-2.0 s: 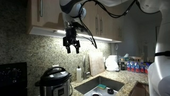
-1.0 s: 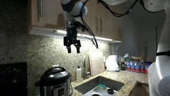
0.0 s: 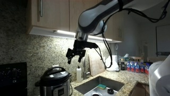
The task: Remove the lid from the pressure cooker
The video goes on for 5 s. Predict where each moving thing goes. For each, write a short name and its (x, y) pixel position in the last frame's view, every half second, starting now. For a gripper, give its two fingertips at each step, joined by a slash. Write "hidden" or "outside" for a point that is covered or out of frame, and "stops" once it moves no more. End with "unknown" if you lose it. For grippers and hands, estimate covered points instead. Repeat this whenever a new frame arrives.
gripper: (79, 62)/(70, 64) (78, 63)/(69, 65) (70, 69)/(59, 70) (58, 79)/(46, 75) (51, 75)/(41, 67) (44, 60)/(37, 50) (28, 75)/(24, 63) (35, 76)/(32, 65) (44, 75)/(40, 64) (46, 74)/(42, 63) (54, 69)/(50, 60)

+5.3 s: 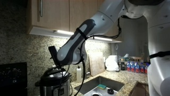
black pressure cooker lid: (55, 76) (55, 76) (55, 76) (55, 76) (55, 76) (55, 76) (55, 76) (55, 77) (53, 77) (50, 78) (49, 77)
steel pressure cooker base: (55, 89) (55, 89) (55, 89) (55, 89) (55, 89) (55, 89) (55, 89) (54, 89) (53, 89) (50, 90) (50, 90)
gripper: (55, 68)/(51, 59) (56, 70)/(53, 62) (54, 70)/(52, 65) (54, 69)/(53, 68) (54, 69)/(53, 67) (54, 69)/(52, 63) (53, 70)/(52, 67) (53, 70)/(52, 68) (52, 70)/(50, 68) (46, 72)/(44, 70) (47, 71)/(45, 69)

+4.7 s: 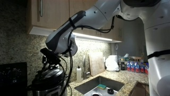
black pressure cooker lid: (48, 78) (50, 77) (52, 76) (54, 74) (59, 72) (64, 69) (67, 69) (69, 70) (71, 72) (64, 77) (55, 82)
steel pressure cooker base: (49, 90) (51, 89) (52, 89) (53, 88) stops
gripper: (45, 71)/(43, 69) (49, 71)/(48, 69) (54, 69)/(52, 66) (54, 67)/(53, 65) (62, 63)/(61, 61) (64, 61)/(63, 59) (66, 62)/(65, 60) (70, 62)/(70, 60) (70, 64)/(69, 61) (65, 64)/(64, 62) (54, 71)/(53, 69)

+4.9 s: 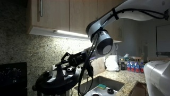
black pressure cooker lid: (57, 81) (50, 83) (43, 86) (32, 90) (22, 93) (9, 95) hidden hidden hidden hidden hidden
gripper: (57, 69)/(56, 66) (51, 72)/(50, 70) (42, 76)/(40, 73) (31, 82)/(29, 79) (18, 89)/(16, 86) outside outside outside outside outside outside

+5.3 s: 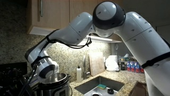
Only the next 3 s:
gripper: outside outside outside outside (33, 91)/(24, 78) (61, 86)/(49, 78) (77, 86)/(63, 85)

